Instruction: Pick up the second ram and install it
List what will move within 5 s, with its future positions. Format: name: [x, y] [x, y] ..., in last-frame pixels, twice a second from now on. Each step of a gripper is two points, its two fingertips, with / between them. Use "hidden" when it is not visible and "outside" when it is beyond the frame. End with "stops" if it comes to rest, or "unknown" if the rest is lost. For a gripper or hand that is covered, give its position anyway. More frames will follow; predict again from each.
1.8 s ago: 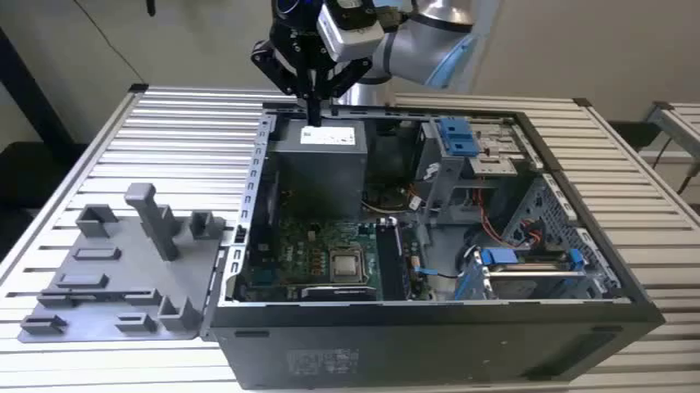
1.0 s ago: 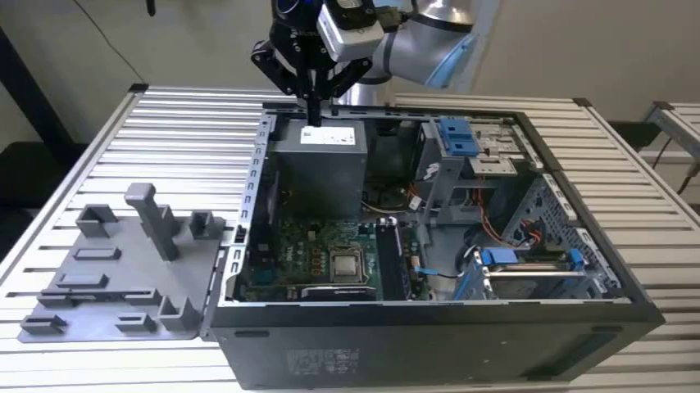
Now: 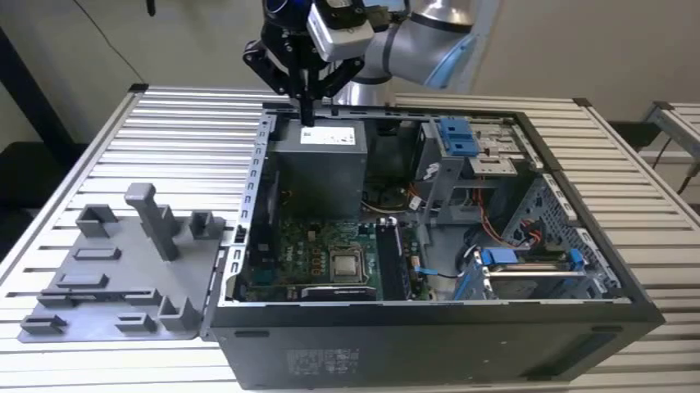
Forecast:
gripper: [307, 100]/[306, 100] [293, 100]/[292, 100] [283, 101]/[282, 101] [277, 101]/[277, 101] [272, 101]/[271, 101] [268, 101]/[267, 101] [264, 102]/[263, 102] [260, 102]/[259, 102] [255, 102]/[254, 102] [248, 102]/[248, 102] [241, 103]/[241, 103]

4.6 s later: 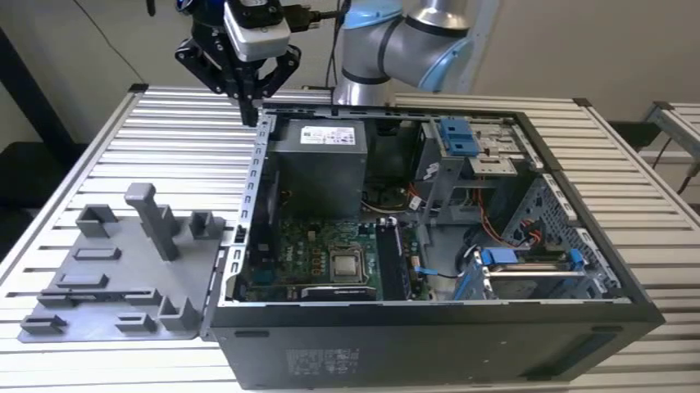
gripper: [247, 102]/[246, 102] [240, 103]/[239, 103] [233, 103]/[233, 103] [224, 103]/[224, 103] [216, 103]/[215, 103] [208, 104]/[208, 104] [200, 104]/[199, 104] [191, 104]/[191, 104] [181, 105]/[181, 105] [164, 106]/[164, 106] [147, 107]/[146, 107]

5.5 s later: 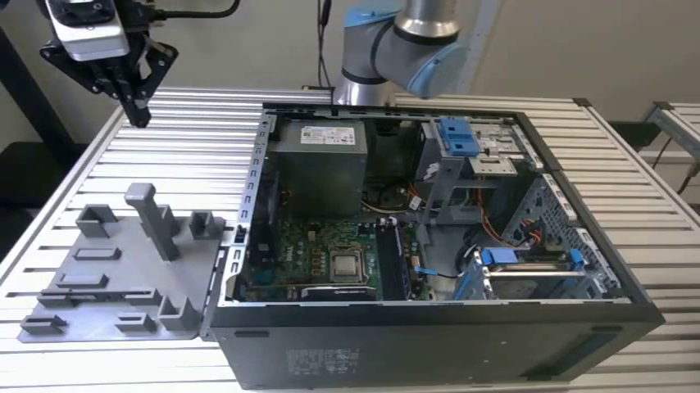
gripper: [128, 108]/[127, 108] [111, 109]/[110, 109] [95, 110]/[95, 110] [82, 110]/[82, 110] [72, 111]/[72, 111] [68, 111]/[67, 111] [65, 111]/[64, 111] [64, 111]/[64, 111] [62, 115]/[62, 115] [60, 121]/[59, 121] [55, 129]/[54, 129]

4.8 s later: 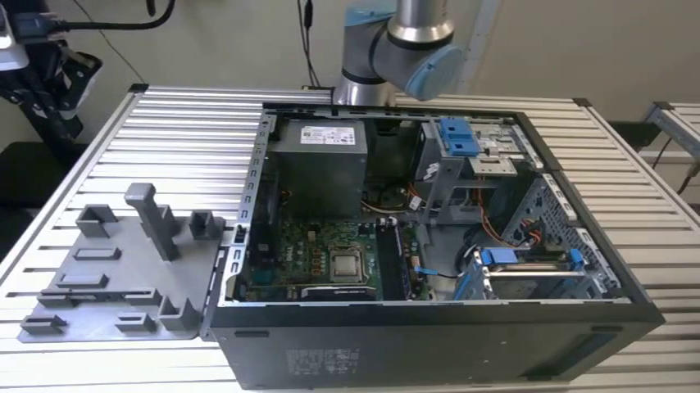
gripper: [57, 125]/[57, 125] [52, 134]/[52, 134] [48, 142]/[47, 142] [43, 151]/[42, 151] [38, 159]/[37, 159] [34, 167]/[33, 167] [30, 174]/[29, 174] [28, 179]/[27, 179] [25, 185]/[25, 184] stops

